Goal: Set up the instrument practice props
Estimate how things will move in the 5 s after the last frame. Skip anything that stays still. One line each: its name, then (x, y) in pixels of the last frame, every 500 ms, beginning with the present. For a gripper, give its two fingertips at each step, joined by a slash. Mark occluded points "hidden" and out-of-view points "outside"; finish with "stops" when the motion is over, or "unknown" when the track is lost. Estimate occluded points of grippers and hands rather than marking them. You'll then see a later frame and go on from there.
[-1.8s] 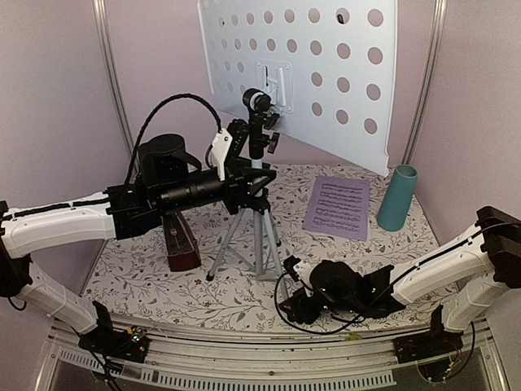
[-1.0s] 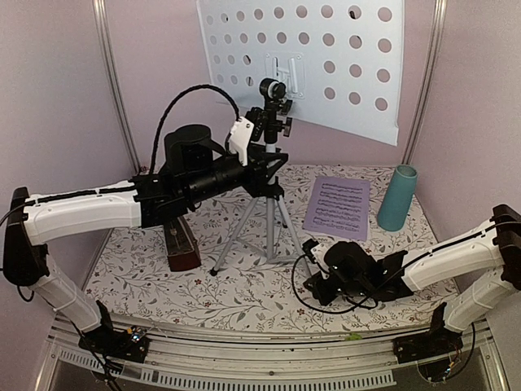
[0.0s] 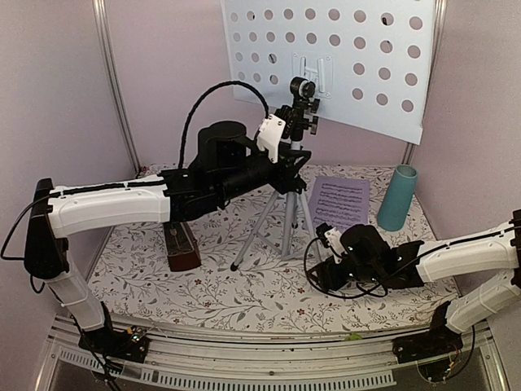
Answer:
white perforated music stand: (309, 125) (307, 124) (300, 121) (298, 117) stops
robot's left gripper: (302, 150)/(308, 154) (300, 149)/(305, 153) (294, 146)/(300, 149) (292, 140)/(298, 143) (295, 138)/(301, 140) (293, 138)/(304, 142) (285, 133)/(310, 143) (252, 137)/(280, 148) (222, 145)/(246, 153) (219, 148)/(242, 155) (214, 144)/(236, 151)
robot's right gripper: (309, 272)/(328, 261) (314, 265)/(329, 258) (315, 260)/(328, 255) (318, 252)/(333, 248) (321, 248)/(338, 242) (316, 238)/(337, 231) (313, 226)/(336, 218) (310, 195)/(338, 189) (290, 158)/(324, 157) (280, 143)/(313, 145) (277, 152)/(301, 153)

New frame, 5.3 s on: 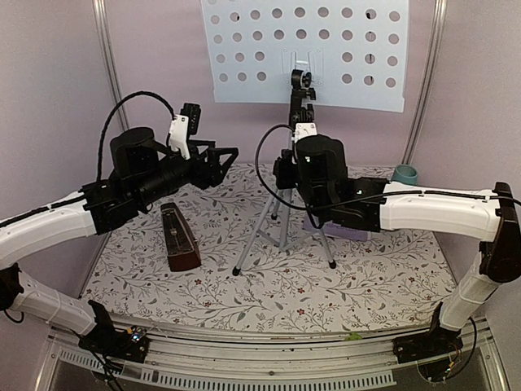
white perforated music stand: (299, 114) (291, 118) (291, 123) (291, 128) stops
robot's left gripper: (215, 145)/(236, 151) (234, 164)/(251, 176) (247, 180)/(258, 193) (262, 187)/(268, 200) (259, 202)/(266, 221) (265, 186)/(273, 206) (272, 183)/(276, 200) (280, 182)/(282, 197) (282, 180)/(284, 194) (282, 178)/(283, 192) (282, 176)/(284, 192)
robot's right gripper: (285, 153)/(290, 153) (282, 158)/(288, 157) (286, 162)/(290, 160) (287, 170)/(291, 166) stops

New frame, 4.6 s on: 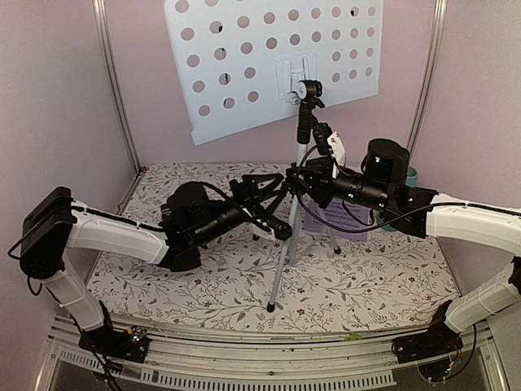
robot's left gripper: (282, 177)/(284, 192) (282, 176)/(284, 191) (282, 179)/(283, 192) (281, 185)/(282, 196) (281, 187)/(281, 192) (282, 187)/(282, 191) (283, 194)/(285, 206) (284, 191)/(286, 207) (282, 186)/(284, 201) (278, 182)/(280, 191) (280, 189)/(281, 194)

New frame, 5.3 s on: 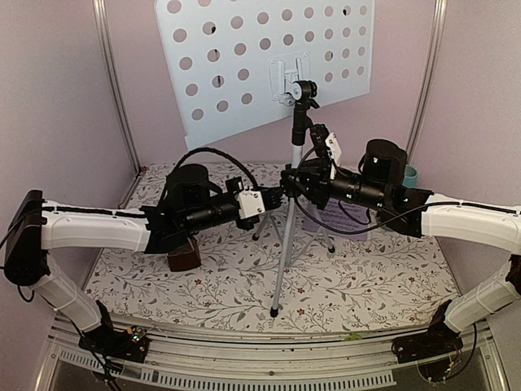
robot's left gripper: (280, 191)/(281, 195) (276, 199)/(277, 202) (276, 202)/(277, 205) (271, 196)/(277, 208) (262, 195)/(269, 206) (254, 200)/(260, 200) (257, 206)/(259, 197) (269, 207)/(269, 194) (274, 202)/(272, 189) (274, 200)/(272, 188) (273, 196)/(272, 188)

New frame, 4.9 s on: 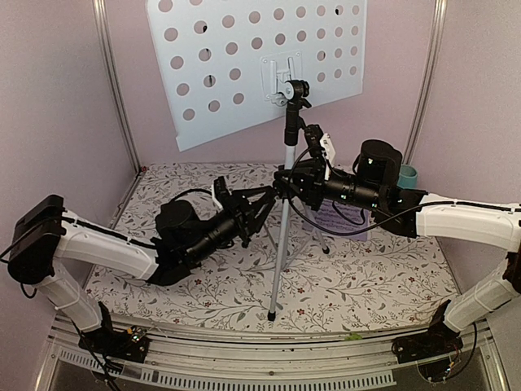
robot's left gripper: (273, 197)/(271, 188) (274, 192)/(274, 186) (274, 190)/(276, 187) (275, 188)/(277, 189) (275, 187)/(277, 190) (275, 187)/(277, 191) (275, 186)/(278, 192) (259, 184)/(272, 205) (249, 194)/(259, 200) (254, 205)/(254, 195) (268, 195)/(265, 183)

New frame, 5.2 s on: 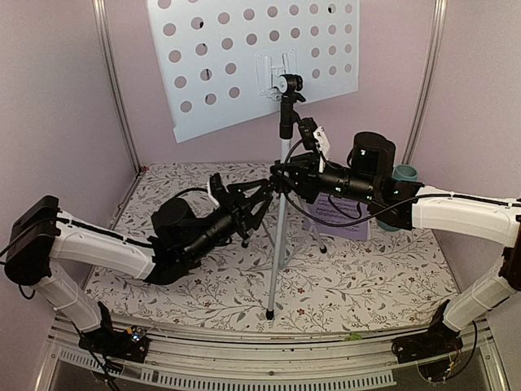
robot's left gripper: (271, 195)/(268, 182) (274, 193)/(272, 184) (272, 190)/(271, 185) (270, 192)/(271, 189) (267, 196)/(270, 193) (259, 189)/(265, 186) (264, 187)/(269, 186) (267, 188)/(269, 188) (269, 188)/(271, 190) (270, 187)/(272, 190) (266, 186)/(273, 199)

